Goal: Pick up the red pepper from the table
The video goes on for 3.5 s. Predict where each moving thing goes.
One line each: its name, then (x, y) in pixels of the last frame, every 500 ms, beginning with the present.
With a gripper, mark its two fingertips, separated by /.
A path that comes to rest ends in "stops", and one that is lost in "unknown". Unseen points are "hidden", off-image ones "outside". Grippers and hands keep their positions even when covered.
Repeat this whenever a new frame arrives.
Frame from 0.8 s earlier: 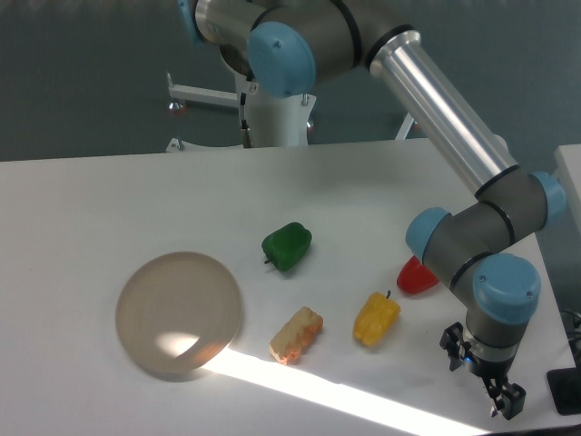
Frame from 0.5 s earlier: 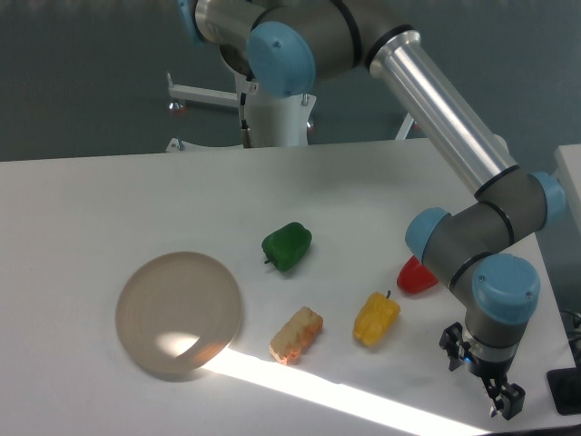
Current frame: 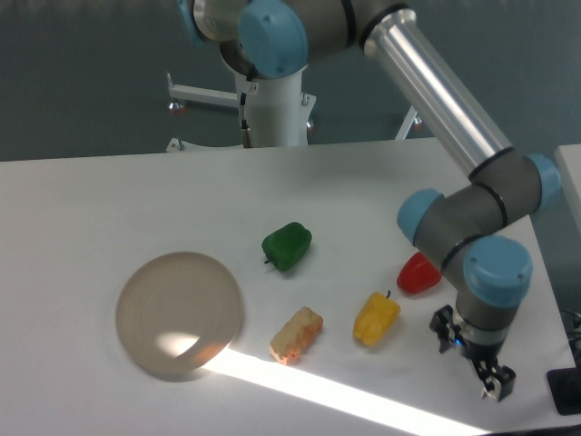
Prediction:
gripper: (484, 395)/(447, 352) (453, 325)/(418, 284) (448, 275)/(418, 237) (446, 280)/(415, 244) (440, 280)/(411, 244) (434, 285)/(406, 249) (431, 284)/(407, 253) (431, 281)/(415, 260)

